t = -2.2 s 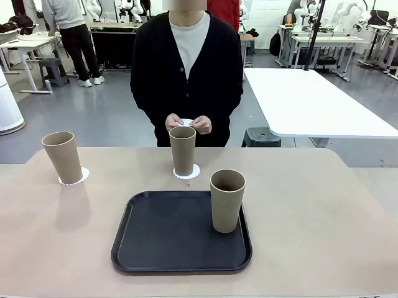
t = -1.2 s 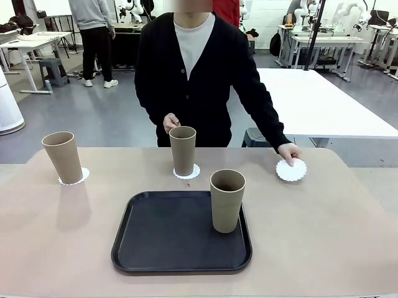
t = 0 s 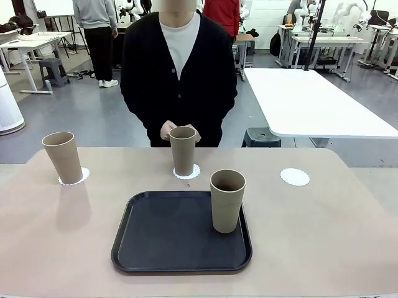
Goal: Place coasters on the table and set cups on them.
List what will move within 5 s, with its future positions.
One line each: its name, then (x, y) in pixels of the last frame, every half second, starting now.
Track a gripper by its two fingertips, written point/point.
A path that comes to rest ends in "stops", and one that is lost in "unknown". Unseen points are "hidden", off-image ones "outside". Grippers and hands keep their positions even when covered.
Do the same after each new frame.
robot's right gripper: outside outside/(395, 130) (337, 135)/(337, 147) (314, 143)/(321, 161) (311, 138)/(317, 157) (288, 150)/(291, 167) (267, 180)/(274, 200) (267, 181)/(275, 201) (264, 179)/(271, 201) (249, 188)/(256, 212) (242, 191)/(250, 215)

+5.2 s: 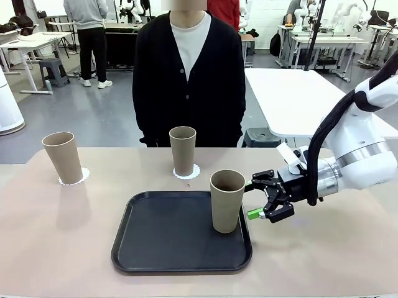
tall brown cup: (227, 201) (227, 201) (227, 201) (227, 201) (227, 201) (225, 199) (229, 189) (235, 148) (235, 141) (235, 137) (235, 137)
robot's right gripper: (239, 192)/(247, 215) (234, 191)/(241, 214) (232, 193)/(240, 214) (230, 196)/(238, 217) (223, 202)/(231, 223) (217, 206)/(221, 216) (220, 193)/(226, 210) (225, 152)/(231, 170) (225, 143)/(231, 161) stops

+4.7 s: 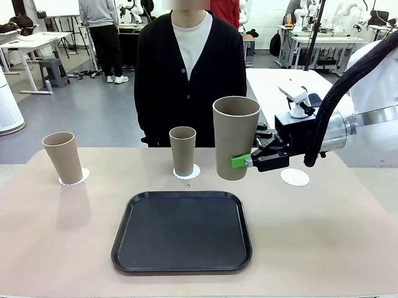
tall brown cup: (235, 137) (235, 137) (235, 137) (255, 124) (309, 106) (316, 105) (323, 104) (318, 120) (312, 136) (309, 143) (308, 148)
robot's right gripper: (225, 144)/(231, 162) (225, 144)/(231, 162) (225, 144)/(231, 162) (251, 129)/(254, 143) (301, 112)/(302, 121) (317, 110)/(318, 118) (313, 112)/(315, 122) (306, 128)/(309, 138) (304, 141)/(308, 150) (300, 150)/(305, 159) (300, 152)/(306, 161)

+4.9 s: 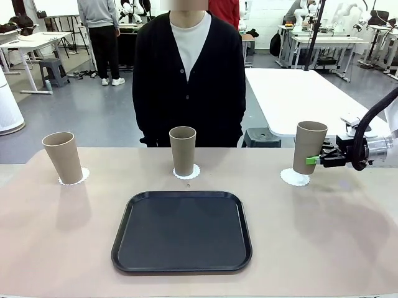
tall brown cup: (308, 147) (307, 149) (300, 155) (302, 154) (302, 156) (302, 156) (303, 158) (303, 158) (305, 156) stops
robot's right gripper: (300, 152)/(306, 161) (298, 154)/(304, 164) (290, 158)/(297, 170) (292, 158)/(299, 169) (292, 159)/(299, 170) (293, 159)/(299, 171) (294, 160)/(302, 172) (295, 160)/(303, 172) (303, 159)/(310, 171) (314, 159)/(320, 170) (344, 150)/(343, 160)

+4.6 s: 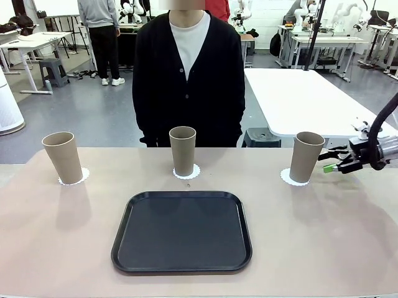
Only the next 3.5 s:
robot's right gripper: (319, 159)/(324, 170) (347, 147)/(344, 157) (379, 140)/(358, 152) (390, 146)/(367, 157) (393, 144)/(370, 156) (392, 142)/(381, 131) outside outside

